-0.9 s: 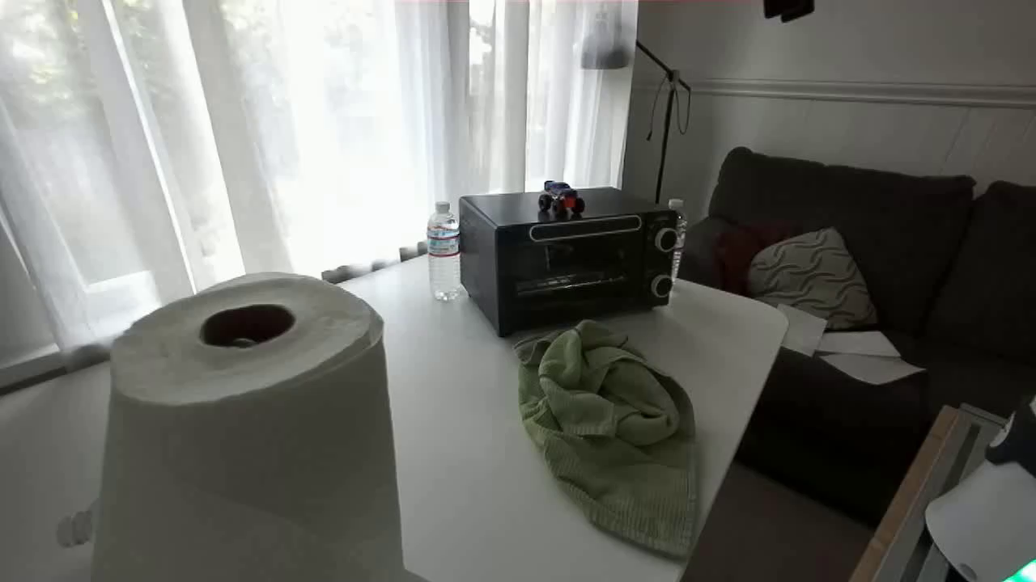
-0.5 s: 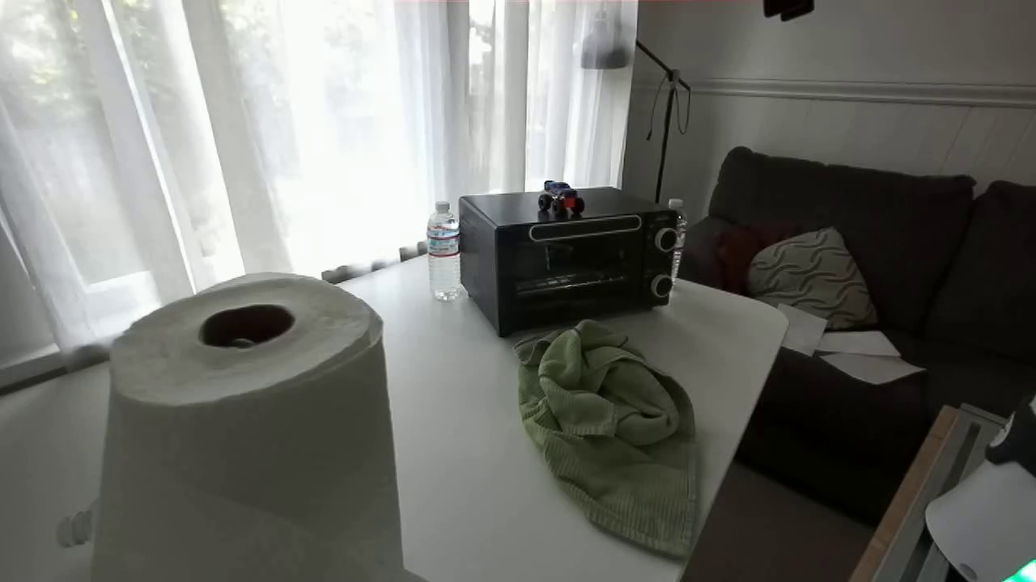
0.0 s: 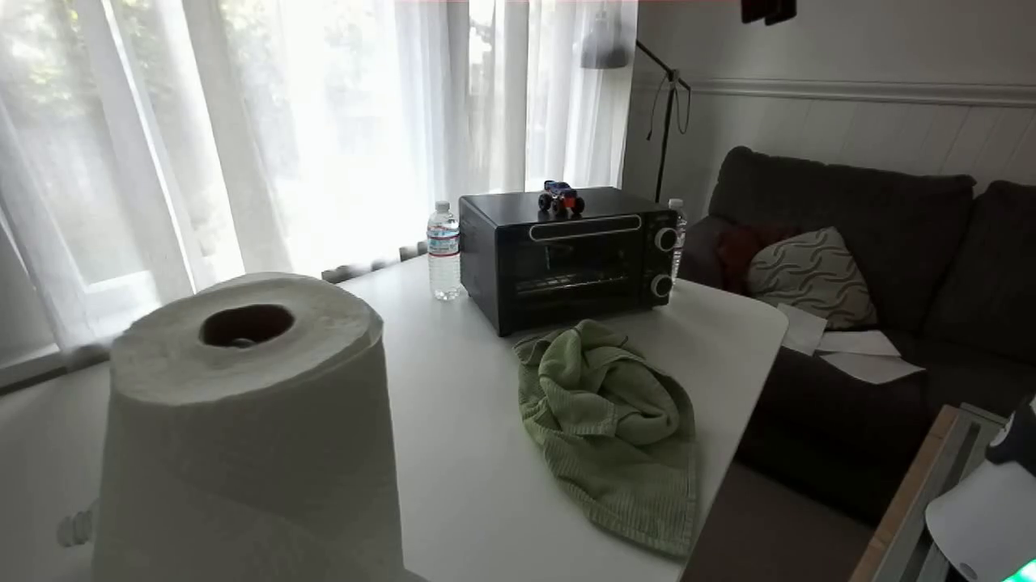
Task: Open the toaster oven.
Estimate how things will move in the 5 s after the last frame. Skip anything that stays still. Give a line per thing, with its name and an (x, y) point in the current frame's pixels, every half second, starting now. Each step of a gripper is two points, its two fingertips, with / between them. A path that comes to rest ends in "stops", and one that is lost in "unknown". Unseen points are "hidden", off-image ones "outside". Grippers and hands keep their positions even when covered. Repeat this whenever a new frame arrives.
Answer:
gripper: (778, 22)/(757, 23) (708, 72)/(666, 72) (685, 132)/(637, 136) (685, 151)/(638, 158) (681, 160)/(634, 167) (651, 191)/(622, 195) (618, 203)/(614, 204) (602, 211)/(602, 211) (595, 210)/(594, 210) (590, 212)/(590, 212) (589, 217)/(589, 217)

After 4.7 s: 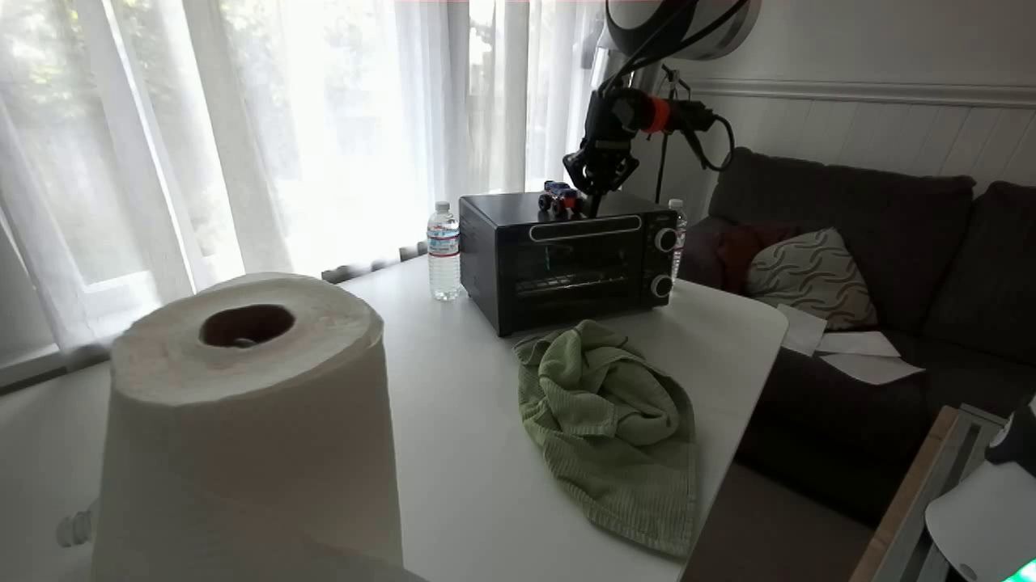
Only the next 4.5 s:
toaster oven door: (576, 264) (578, 266) (580, 268) (586, 281) (593, 294) (598, 310) (602, 326) (604, 335) stops
gripper: (589, 215)/(589, 215) (590, 218)/(589, 218) (601, 227)/(600, 227) (630, 257)/(630, 257) (650, 282)/(650, 283) (654, 287)/(654, 287) (638, 250)/(634, 250) (633, 194)/(602, 194) (634, 197)/(588, 199) (648, 217)/(600, 220)

